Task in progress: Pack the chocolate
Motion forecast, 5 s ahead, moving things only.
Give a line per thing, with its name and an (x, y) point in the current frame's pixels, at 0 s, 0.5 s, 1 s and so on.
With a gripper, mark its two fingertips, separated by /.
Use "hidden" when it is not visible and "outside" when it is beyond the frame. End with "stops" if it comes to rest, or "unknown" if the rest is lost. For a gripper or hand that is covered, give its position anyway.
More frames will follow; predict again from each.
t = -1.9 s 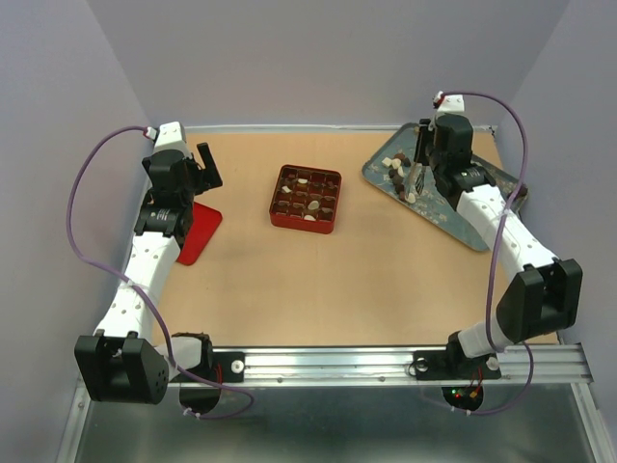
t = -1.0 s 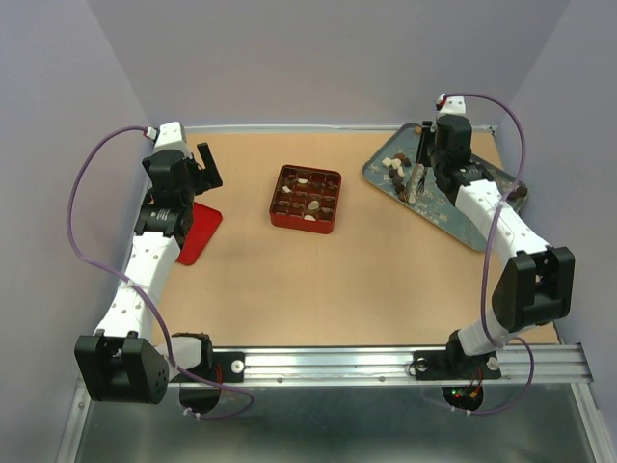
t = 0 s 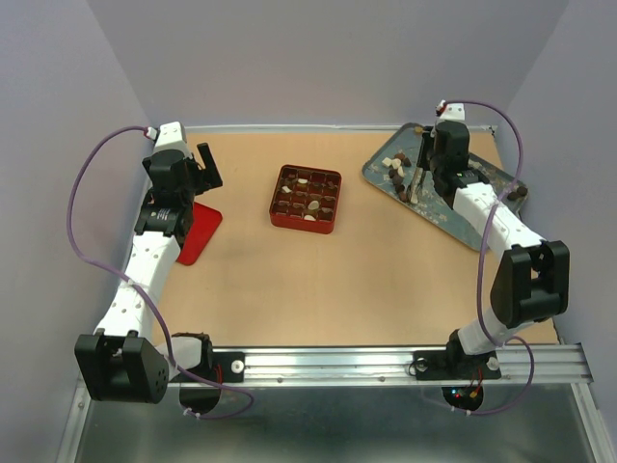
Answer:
metal tongs: (421, 169) (418, 168) (358, 171) (306, 174) (301, 175) (302, 172) (305, 168) (334, 163) (381, 159) (410, 161) (407, 166)
white chocolate piece: (414, 199) (411, 196) (354, 202) (304, 207) (299, 210) (296, 212) stops
robot's right gripper: (425, 151)/(432, 151) (427, 146)/(434, 146) (368, 141)/(374, 140) (305, 159)/(311, 157) (298, 163)/(304, 160) (292, 163)/(299, 160) (294, 162)/(302, 158) (333, 128)/(342, 125) (408, 131)/(417, 131) (410, 139)/(419, 138) (408, 147)/(417, 146)

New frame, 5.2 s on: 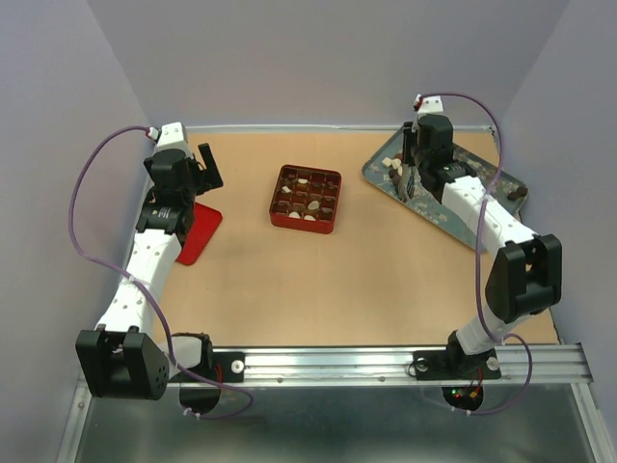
metal tongs: (408, 166) (413, 167) (422, 167) (415, 165) (367, 152) (293, 168) (285, 170) (280, 172) (279, 174) (286, 169) (320, 143)
brown chocolate piece: (402, 197) (405, 198) (418, 197) (407, 196) (360, 185) (295, 205) (285, 206) (278, 208) stops
robot's right gripper: (409, 146)/(418, 145) (418, 144)/(426, 144) (424, 146)/(430, 146) (421, 141)/(427, 141) (354, 133)/(360, 132) (287, 152)/(291, 150) (280, 152)/(284, 150) (274, 157)/(278, 154) (272, 160)/(279, 156) (274, 156)/(280, 153) (319, 129)/(326, 126)

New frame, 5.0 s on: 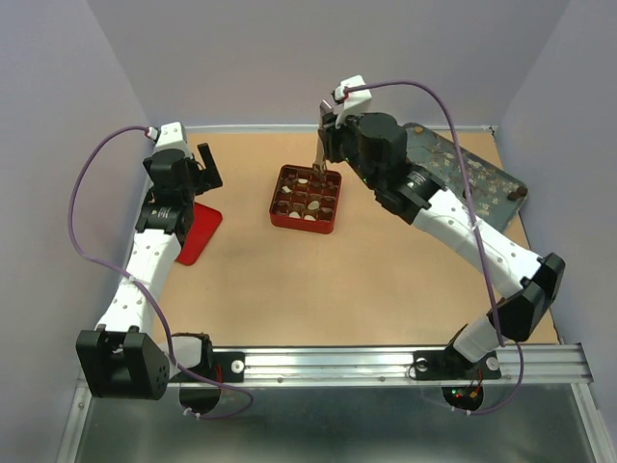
metal tongs: (322, 142) (357, 197) (387, 236) (395, 243) (393, 243) stops
red square lid: (185, 230) (185, 230) (185, 230) (185, 230) (185, 230) (185, 230) (185, 229) (185, 227) (189, 224) (191, 208) (232, 184)
robot's left gripper: (178, 176)/(212, 168) (177, 176)/(211, 168) (174, 182)/(208, 173) (173, 187)/(206, 175) (162, 233)/(188, 213) (160, 264)/(176, 239) (167, 272)/(179, 253) (169, 256)/(172, 250) (172, 251)/(172, 251) (168, 239)/(168, 239) (206, 211)/(206, 211)
robot's right gripper: (319, 129)/(326, 126) (355, 178)/(362, 176) (383, 216)/(389, 215) (379, 220)/(386, 219) (371, 223)/(386, 220) (369, 210)/(387, 207) (368, 201)/(387, 198) (369, 198)/(388, 194) (371, 195)/(390, 191) (366, 188)/(384, 184) (345, 165)/(359, 162)

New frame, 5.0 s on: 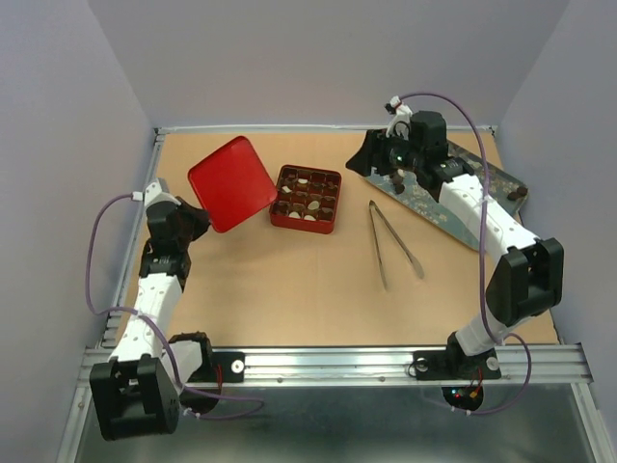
red square lid: (232, 184) (253, 162) (274, 139) (290, 138) (297, 140) (302, 143) (297, 164) (309, 175) (315, 179) (321, 184) (321, 196)
robot's left gripper: (206, 211)/(206, 211) (240, 180)/(240, 180) (260, 171)/(260, 171) (281, 176)/(281, 176) (286, 177)/(286, 177) (272, 179)/(275, 166) (277, 154)/(284, 138) (286, 162)/(295, 147) (292, 175)/(300, 165) (298, 188)/(303, 183) (298, 199)/(300, 196)
robot's right gripper: (344, 165)/(359, 162) (315, 168)/(326, 158) (299, 174)/(311, 161) (292, 174)/(306, 160) (301, 157)/(302, 156) (318, 155)/(319, 154) (315, 173)/(316, 172) (312, 180)/(314, 178) (315, 184)/(318, 180) (306, 195)/(309, 191) (307, 207)/(316, 192)

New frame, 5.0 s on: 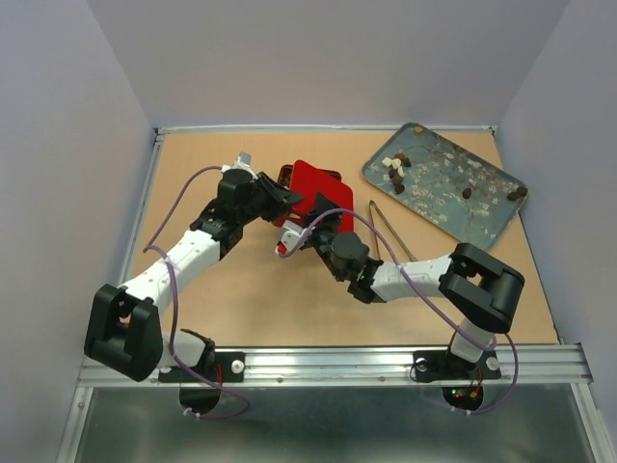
red square lid: (321, 196) (305, 193) (302, 188) (304, 186) (306, 182) (307, 182) (305, 184) (305, 188) stops
robot's left gripper: (298, 199)/(300, 196) (282, 195)/(284, 192) (279, 190)/(281, 187) (279, 189)/(282, 187) (281, 187)/(284, 185) (280, 188)/(283, 186) (275, 190)/(280, 187) (265, 199)/(274, 195) (270, 196)/(278, 192) (275, 199)/(284, 196) (275, 199)/(285, 196)
robot's right gripper: (307, 207)/(316, 192) (319, 226)/(330, 210) (326, 219)/(344, 204) (325, 145)/(351, 137) (326, 186)/(349, 182) (336, 191)/(357, 191) (331, 201)/(351, 203) (329, 199)/(349, 202) (326, 202)/(345, 204) (322, 203)/(339, 206) (323, 202)/(337, 204)

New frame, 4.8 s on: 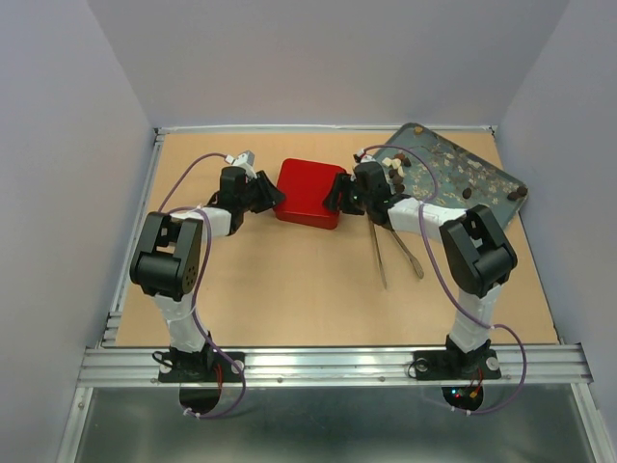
red square lid: (309, 188) (309, 186) (309, 185) (310, 185) (311, 183) (313, 179) stops
red chocolate box with compartments: (309, 195) (309, 193) (309, 192) (310, 192) (311, 190) (313, 186) stops
robot's left gripper: (275, 200)/(285, 196) (275, 197)/(285, 194) (275, 194)/(285, 191) (275, 190)/(284, 187) (276, 186)/(285, 183) (277, 179)/(287, 176) (279, 158)/(289, 155) (280, 166)/(290, 164) (281, 166)/(291, 163) (279, 165)/(292, 161) (231, 121)/(254, 115)
robot's right gripper: (322, 203)/(338, 206) (325, 201)/(337, 203) (325, 200)/(339, 203) (330, 199)/(340, 201) (331, 198)/(342, 201) (337, 187)/(348, 190) (340, 172)/(352, 176) (343, 166)/(355, 170) (344, 163)/(355, 167) (344, 165)/(359, 169) (371, 145)/(392, 149)

